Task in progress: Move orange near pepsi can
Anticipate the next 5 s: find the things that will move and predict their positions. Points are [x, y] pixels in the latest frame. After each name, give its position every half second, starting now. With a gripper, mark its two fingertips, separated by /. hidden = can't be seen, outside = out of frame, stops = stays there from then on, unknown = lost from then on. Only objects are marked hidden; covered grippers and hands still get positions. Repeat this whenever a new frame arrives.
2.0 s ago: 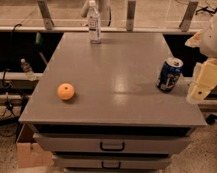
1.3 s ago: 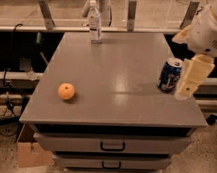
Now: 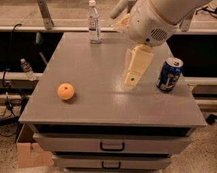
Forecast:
orange: [66, 92] [66, 92] hidden [66, 92] [66, 92] [66, 92] [66, 92] [65, 94] [68, 90] [75, 77] [80, 74]
robot gripper: [126, 88]/[114, 28] [89, 100]/[77, 40] [58, 111]/[43, 52] [51, 115]/[36, 61] [53, 115]/[40, 66] [61, 114]/[51, 69] [65, 113]/[58, 76] [68, 106]/[65, 85] [73, 99]/[70, 83] [80, 88]/[77, 70] [84, 84]/[82, 66]

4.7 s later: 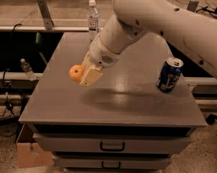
orange: [78, 74] [80, 74] [96, 77] [120, 79] [141, 80] [145, 77] [150, 74] [151, 72] [151, 73] [149, 78] [147, 77]
blue pepsi can: [170, 75] [170, 75] [170, 75] [170, 75] [170, 75] [171, 75] [173, 76] [174, 76] stops
robot gripper: [83, 84]/[81, 66] [85, 84]/[82, 66] [101, 86]/[99, 70] [125, 88]/[122, 73] [146, 88]/[144, 73] [151, 85]/[148, 70] [155, 82]/[152, 68] [157, 81]/[154, 67] [157, 82]/[154, 67] [157, 84]/[155, 65] [158, 88]/[156, 59]

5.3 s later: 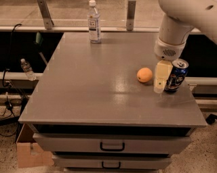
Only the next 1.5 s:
orange: [145, 75] [149, 76] [152, 78] [153, 80]
robot gripper: [158, 91]/[157, 53] [162, 87]/[162, 48] [177, 85]/[182, 39] [191, 85]/[197, 33]

